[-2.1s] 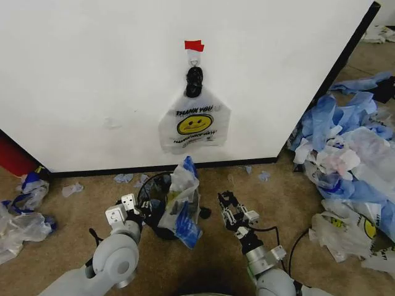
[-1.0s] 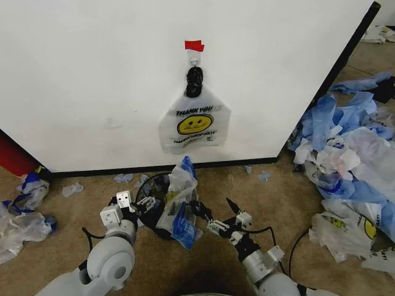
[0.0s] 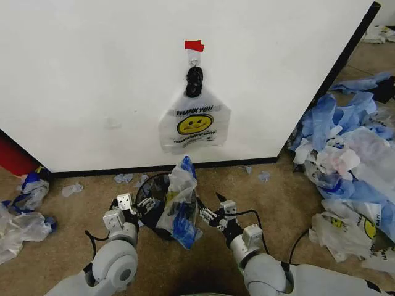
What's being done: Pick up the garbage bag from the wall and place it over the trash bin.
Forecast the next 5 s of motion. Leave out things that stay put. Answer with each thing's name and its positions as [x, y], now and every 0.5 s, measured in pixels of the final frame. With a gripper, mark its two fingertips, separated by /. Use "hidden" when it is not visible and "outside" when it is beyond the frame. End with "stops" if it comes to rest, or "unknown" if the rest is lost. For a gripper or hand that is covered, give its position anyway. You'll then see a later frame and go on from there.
robot's left gripper: [127, 198]/[150, 192] [127, 197]/[151, 191] [126, 197]/[149, 191] [127, 197]/[150, 191] [128, 198]/[150, 193] [128, 200]/[150, 194] [127, 199]/[149, 193] [126, 184]/[149, 180] [160, 173]/[182, 168] [176, 191]/[198, 188] [180, 188]/[202, 186]
robot's right gripper: [215, 194]/[199, 199] [207, 199]/[191, 203] [202, 200]/[187, 204] [200, 201]/[186, 205] [198, 198]/[184, 202] [198, 200]/[186, 203] [195, 202]/[194, 202] [195, 197]/[195, 197] stops

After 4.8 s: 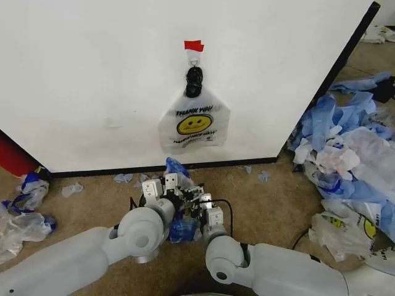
translucent smiley garbage bag with blue handles: [181, 199] [181, 199] [181, 199] [182, 199] [184, 199] [185, 198] [186, 196] [183, 192] [179, 193] [179, 189] [179, 184]
black round trash bin: [169, 207] [169, 207] [169, 207] [170, 207] [171, 206] [173, 205] [174, 203] [176, 201] [178, 199] [179, 194] [181, 189]
robot's left gripper: [183, 188]/[204, 185] [172, 184]/[194, 183] [174, 184]/[196, 182] [182, 183]/[203, 181] [179, 188]/[200, 188] [178, 191]/[194, 190] [178, 190]/[181, 190] [165, 183]/[165, 183] [148, 196]/[148, 196] [144, 195]/[144, 195] [143, 191]/[143, 191]
robot's right gripper: [197, 196]/[196, 197] [196, 196]/[195, 196] [196, 196]/[195, 196] [198, 195]/[198, 196] [200, 195]/[200, 195] [201, 194]/[200, 194] [203, 191]/[202, 191] [204, 189]/[203, 189] [205, 187]/[204, 187] [206, 181]/[206, 181] [205, 180]/[205, 180]

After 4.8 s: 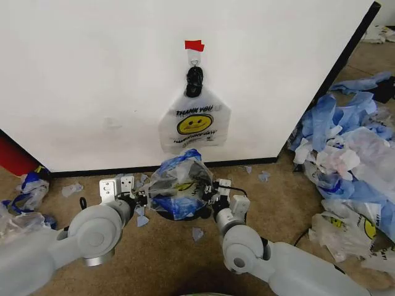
translucent smiley garbage bag with blue handles: [180, 184] [176, 184] [175, 184] [175, 184] [176, 184] [175, 185] [175, 186] [173, 187] [170, 190] [167, 192] [164, 194]
black round trash bin: [181, 189] [180, 189] [181, 189] [182, 189] [183, 188] [182, 189] [181, 190] [180, 191] [177, 195] [174, 198] [170, 200]
robot's left gripper: [144, 192]/[145, 192] [136, 191]/[136, 191] [132, 198]/[132, 198] [134, 193]/[135, 193] [133, 191]/[148, 189] [122, 182]/[150, 180] [126, 170]/[154, 174] [136, 173]/[160, 181] [136, 172]/[159, 180] [140, 170]/[150, 174] [140, 171]/[140, 171]
robot's right gripper: [207, 180]/[206, 179] [205, 180]/[205, 180] [208, 176]/[207, 176] [208, 176]/[208, 176] [209, 176]/[209, 176] [208, 176]/[207, 176] [205, 180]/[205, 180] [207, 179]/[206, 179] [205, 182]/[205, 182] [202, 186]/[201, 186] [198, 188]/[197, 188]

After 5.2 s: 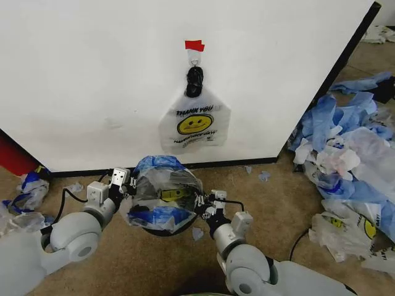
translucent smiley garbage bag with blue handles: [162, 194] [159, 195] [153, 195] [150, 192] [152, 190] [153, 190] [154, 193] [153, 195] [154, 195] [158, 194] [161, 193]
black round trash bin: [169, 201] [164, 203] [158, 206] [153, 204] [155, 202] [156, 202] [157, 204] [156, 206] [158, 205] [162, 203] [165, 201]
robot's left gripper: [139, 171]/[139, 171] [134, 168]/[134, 168] [129, 167]/[129, 167] [126, 169]/[126, 169] [128, 170]/[128, 170] [124, 166]/[132, 169] [115, 164]/[137, 170] [111, 163]/[135, 170] [107, 158]/[131, 164] [109, 160]/[133, 166] [109, 162]/[133, 168]
robot's right gripper: [195, 187]/[194, 187] [191, 189]/[190, 189] [186, 189]/[186, 189] [182, 183]/[181, 183] [185, 178]/[185, 178] [186, 179]/[186, 179] [186, 183]/[186, 183] [185, 184]/[185, 184] [188, 184]/[187, 185] [191, 184]/[191, 184] [194, 181]/[193, 181]

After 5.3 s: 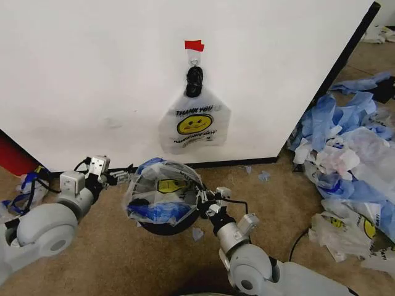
translucent smiley garbage bag with blue handles: [163, 192] [174, 180] [181, 176] [180, 176] [179, 176] [179, 176] [180, 174] [181, 172] [179, 173] [177, 175] [171, 182]
black round trash bin: [167, 198] [178, 186] [184, 183] [183, 183] [183, 183] [183, 182] [185, 177] [185, 172] [181, 170] [178, 168] [171, 176]
robot's left gripper: [107, 155]/[133, 162] [132, 155]/[159, 164] [161, 165]/[182, 187] [150, 175]/[162, 199] [150, 177]/[158, 192] [156, 187]/[156, 187] [162, 195]/[162, 195] [170, 200]/[170, 200] [166, 211]/[166, 211] [162, 220]/[162, 220] [156, 223]/[156, 223]
robot's right gripper: [196, 180]/[196, 180] [206, 170]/[205, 170] [211, 167]/[210, 167] [210, 168]/[210, 167] [208, 168]/[208, 168] [210, 167]/[210, 167] [212, 161]/[212, 161] [213, 156]/[213, 156] [212, 153]/[212, 153] [208, 152]/[207, 152] [201, 159]/[201, 159]

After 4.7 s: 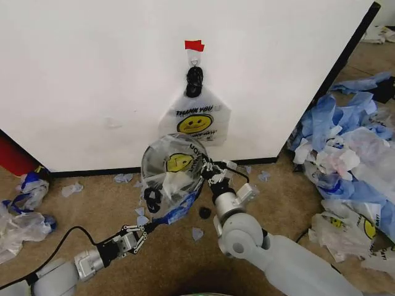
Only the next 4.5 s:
translucent smiley garbage bag with blue handles: [174, 177] [169, 186] [168, 188] [171, 197] [170, 205] [169, 213] [168, 213] [167, 212] [163, 214] [155, 218]
black round trash bin: [175, 170] [169, 180] [169, 184] [172, 192] [171, 200] [170, 208] [169, 208] [167, 208] [163, 209] [156, 213]
small black lump: [205, 213] [205, 213] [205, 213] [205, 213] hidden hidden hidden hidden hidden [187, 186]
robot's left gripper: [159, 221]/[159, 221] [153, 225]/[154, 225] [147, 218]/[153, 230] [138, 217]/[149, 242] [133, 212]/[146, 236] [127, 202]/[140, 225] [107, 176]/[123, 195] [135, 153]/[148, 159] [145, 181]/[145, 181] [149, 197]/[149, 197]
robot's right gripper: [205, 154]/[204, 154] [199, 164]/[199, 163] [200, 167]/[199, 167] [202, 173]/[202, 173] [196, 189]/[195, 189] [196, 192]/[196, 192] [195, 193]/[195, 193] [195, 191]/[194, 191] [189, 191]/[189, 191] [180, 194]/[180, 194]

